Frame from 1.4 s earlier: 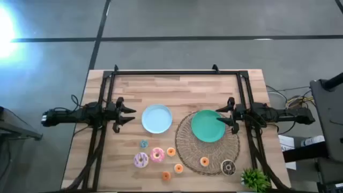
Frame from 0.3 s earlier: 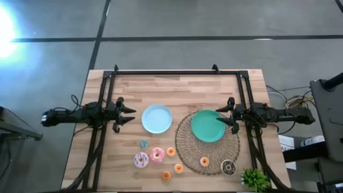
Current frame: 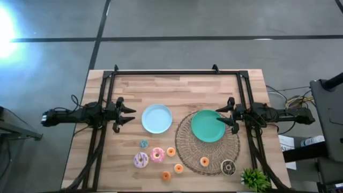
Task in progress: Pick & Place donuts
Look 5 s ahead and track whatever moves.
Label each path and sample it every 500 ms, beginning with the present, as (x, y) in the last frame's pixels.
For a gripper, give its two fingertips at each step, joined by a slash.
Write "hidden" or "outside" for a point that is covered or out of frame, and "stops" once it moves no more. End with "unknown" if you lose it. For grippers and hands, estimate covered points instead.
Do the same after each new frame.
chocolate donut: (228, 167) (228, 167) (228, 167) (228, 167) (228, 167) (228, 167) (228, 169) (227, 169) (227, 169) hidden (215, 124)
robot's right gripper: (216, 119)/(215, 112) (216, 118)/(215, 113) (217, 108)/(215, 109) (217, 121)/(217, 120) (228, 151)/(228, 144) (231, 163)/(229, 153) (231, 165)/(228, 155) (230, 167)/(228, 158) (229, 170)/(227, 162) (227, 164)/(226, 161) (219, 132)/(219, 132)

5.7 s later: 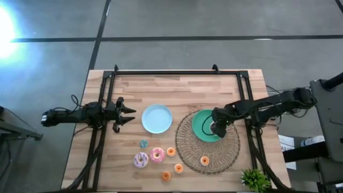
robot's left gripper: (136, 113)/(136, 118) (136, 113)/(136, 118) (136, 113)/(136, 118) (136, 109)/(134, 109) (136, 111)/(136, 112) (136, 120)/(135, 122) stops
robot's right gripper: (217, 127)/(219, 122) (206, 132)/(206, 124) (185, 133)/(186, 126) (172, 140)/(173, 133) (157, 148)/(157, 141) (156, 152)/(157, 144) (157, 153)/(158, 146) (158, 151)/(159, 148) (175, 133)/(175, 133) (198, 121)/(198, 121) (207, 117)/(208, 115)

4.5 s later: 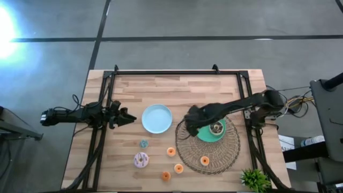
robot's left gripper: (136, 120)/(135, 122) (136, 119)/(135, 122) (136, 120)/(135, 122) (136, 119)/(135, 122) (136, 118)/(135, 120) (133, 114)/(131, 114) (141, 126)/(140, 128) (134, 154)/(134, 160) (139, 166)/(138, 172) (141, 162)/(140, 169) (141, 161)/(141, 169)
robot's right gripper: (198, 121)/(198, 121) (207, 117)/(208, 115) (205, 116)/(209, 110) (173, 133)/(174, 124) (167, 136)/(170, 128) (172, 142)/(175, 136) (186, 133)/(189, 127) (197, 129)/(199, 123) stops

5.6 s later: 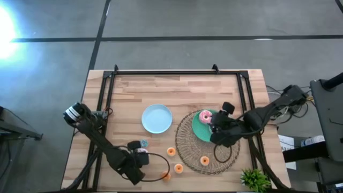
purple striped donut: (141, 155) (172, 130) (186, 117) (190, 113) (193, 113) (193, 113) (193, 113) (194, 114) (196, 114) (201, 119) (207, 127)
robot's left gripper: (143, 160)/(143, 160) (172, 134)/(172, 135) (186, 121)/(186, 121) (190, 116)/(190, 116) (194, 117)/(194, 117) (193, 117)/(193, 118) (193, 116)/(193, 116) (195, 118)/(195, 118) (195, 117)/(195, 119) (191, 115)/(192, 121) (183, 115)/(184, 121)
robot's right gripper: (208, 123)/(211, 117) (212, 113)/(215, 109) (217, 109)/(220, 105) (213, 111)/(216, 111) (200, 114)/(203, 113) (196, 117)/(200, 115) (199, 114)/(203, 113) (195, 115)/(200, 114) (196, 116)/(199, 115) (205, 118)/(205, 118) (207, 128)/(207, 128)

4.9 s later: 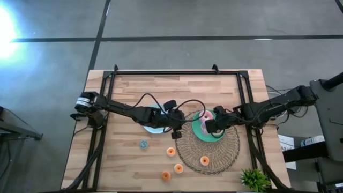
purple striped donut: (207, 127) (204, 129) (207, 128) (204, 128) (201, 132) stops
small blue donut: (144, 144) (144, 144) (144, 144) (144, 144) (144, 144) (144, 144) (144, 144) (144, 144) (144, 144) (145, 142) (149, 127)
robot's left gripper: (184, 115)/(185, 121) (179, 114)/(181, 120) (176, 113)/(178, 119) (170, 115)/(172, 121) (157, 115)/(160, 120) (154, 113)/(157, 118) (150, 127)/(152, 132) (143, 138)/(144, 143) (143, 139)/(144, 144) (145, 139)/(145, 140) (151, 126)/(151, 126)
robot's right gripper: (208, 127)/(208, 127) (204, 129)/(205, 129) (208, 128)/(211, 126) (203, 128)/(204, 127) (202, 131)/(202, 130) (205, 132)/(209, 129) (204, 126)/(208, 120) (204, 128)/(207, 122) (203, 128)/(207, 122) (203, 128)/(207, 122) (200, 126)/(205, 120)

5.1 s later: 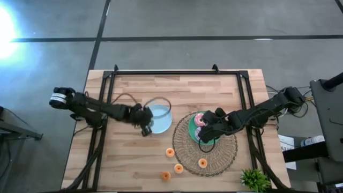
small orange donut: (166, 176) (166, 176) (166, 176) (166, 176) (166, 176) (165, 172) (167, 160) (168, 147) (170, 136) stops
robot's left gripper: (150, 121)/(150, 121) (149, 120)/(150, 122) (154, 135)/(154, 139) (164, 166)/(162, 169) (167, 178)/(165, 182) (166, 172)/(164, 176) (161, 165)/(161, 165) (164, 152)/(164, 152) (171, 136)/(171, 136) (172, 132)/(172, 132) (171, 132)/(171, 132)
robot's right gripper: (200, 126)/(205, 121) (200, 126)/(205, 121) (201, 129)/(205, 123) (202, 132)/(206, 125) (204, 133)/(207, 126) (204, 132)/(207, 126) (204, 132)/(208, 125) (190, 139)/(190, 131) (180, 133)/(179, 124) (175, 137)/(173, 129) (173, 135)/(173, 132)

